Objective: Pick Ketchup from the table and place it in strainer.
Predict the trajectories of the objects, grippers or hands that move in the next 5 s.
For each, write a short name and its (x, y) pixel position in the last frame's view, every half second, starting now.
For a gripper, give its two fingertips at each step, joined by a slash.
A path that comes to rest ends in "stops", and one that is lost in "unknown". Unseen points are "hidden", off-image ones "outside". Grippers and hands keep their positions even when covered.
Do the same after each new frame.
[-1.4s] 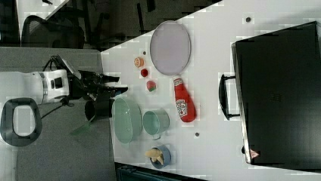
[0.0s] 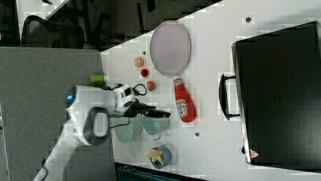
red ketchup bottle: (184, 100) (184, 100) (184, 100) (184, 101) (168, 100) (142, 98) (105, 102) (103, 109) (113, 117) (121, 123) (124, 123)
black robot gripper: (170, 115)/(156, 107) (180, 110)/(166, 104) (189, 105)/(176, 100) (195, 105)/(183, 101) (179, 104)/(168, 101) (153, 100)/(143, 98) (116, 106)/(106, 104) (114, 114)/(104, 112) (123, 122)/(114, 119) (124, 126)/(115, 122) (111, 122)/(101, 115)

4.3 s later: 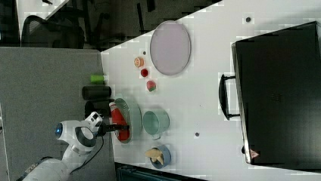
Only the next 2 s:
red ketchup bottle: (119, 123) (123, 123) (127, 123) stops
black robot gripper: (129, 127)/(120, 124) (116, 124)/(106, 118) (103, 120)/(93, 111) (109, 116)/(98, 102) (139, 111)/(126, 89)

